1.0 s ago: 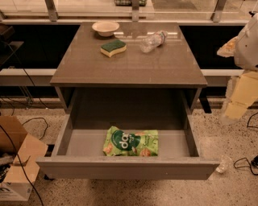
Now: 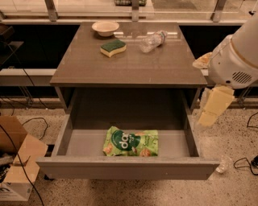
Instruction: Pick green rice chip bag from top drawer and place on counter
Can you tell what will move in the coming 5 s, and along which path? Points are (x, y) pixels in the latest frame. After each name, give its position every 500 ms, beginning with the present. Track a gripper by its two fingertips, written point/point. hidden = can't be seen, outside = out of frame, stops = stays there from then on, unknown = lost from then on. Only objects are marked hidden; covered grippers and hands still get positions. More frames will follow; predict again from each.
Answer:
green rice chip bag: (131, 143) (131, 143) (131, 143) (131, 143) (131, 143) (131, 143) (131, 143) (131, 143) (133, 143) (136, 138) (143, 130)
robot gripper: (200, 128)/(193, 64) (169, 139)/(169, 84) (156, 146)/(157, 96) (151, 152)/(152, 104) (145, 154)/(146, 108) (136, 152)/(138, 110) (124, 151)/(126, 111) (123, 153)/(125, 124) (124, 150)/(126, 135) (128, 139)/(130, 129) (135, 128)/(137, 118)

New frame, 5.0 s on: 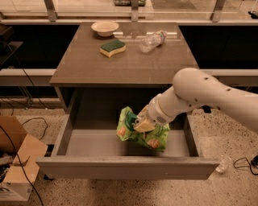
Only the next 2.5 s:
green rice chip bag: (143, 130) (154, 110) (156, 85) (152, 64) (145, 49) (144, 48)
robot gripper: (135, 128)/(137, 118) (146, 109)/(149, 98) (148, 85)/(151, 74) (143, 64)/(146, 53) (135, 49)/(137, 39) (135, 48)/(137, 37)

